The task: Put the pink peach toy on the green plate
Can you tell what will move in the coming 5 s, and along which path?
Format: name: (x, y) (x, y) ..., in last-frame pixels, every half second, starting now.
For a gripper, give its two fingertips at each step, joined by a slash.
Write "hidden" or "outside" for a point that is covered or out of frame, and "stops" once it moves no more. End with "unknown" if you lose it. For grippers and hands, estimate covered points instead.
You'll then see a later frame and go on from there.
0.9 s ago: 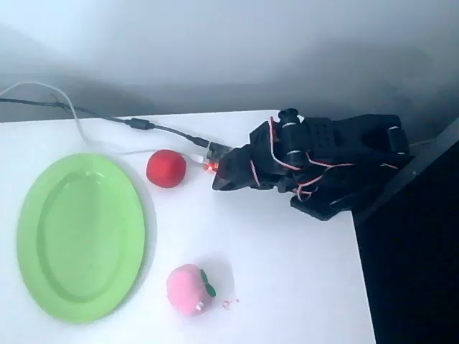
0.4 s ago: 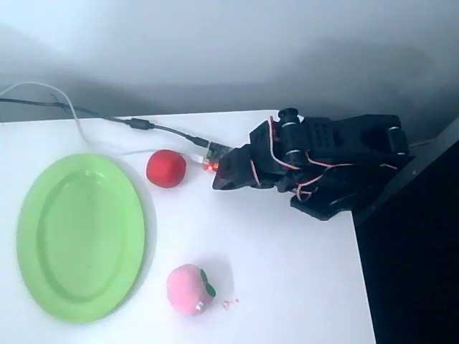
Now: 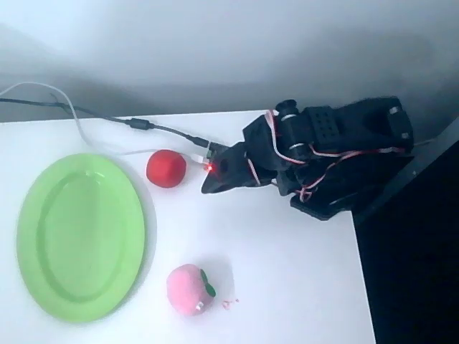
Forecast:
pink peach toy: (191, 290) (191, 290) (190, 292) (187, 302) (169, 290) (96, 222) (77, 223) (82, 222) (86, 222) stops
gripper: (182, 194)/(183, 194) (140, 294)/(190, 283) (154, 341)/(202, 322) outside/(166, 341) (128, 326)/(135, 323) (42, 220)/(50, 219) (30, 228)/(38, 227) (34, 225)/(101, 218) (10, 221)/(80, 216) (57, 187)/(75, 189) (171, 189)/(171, 189)

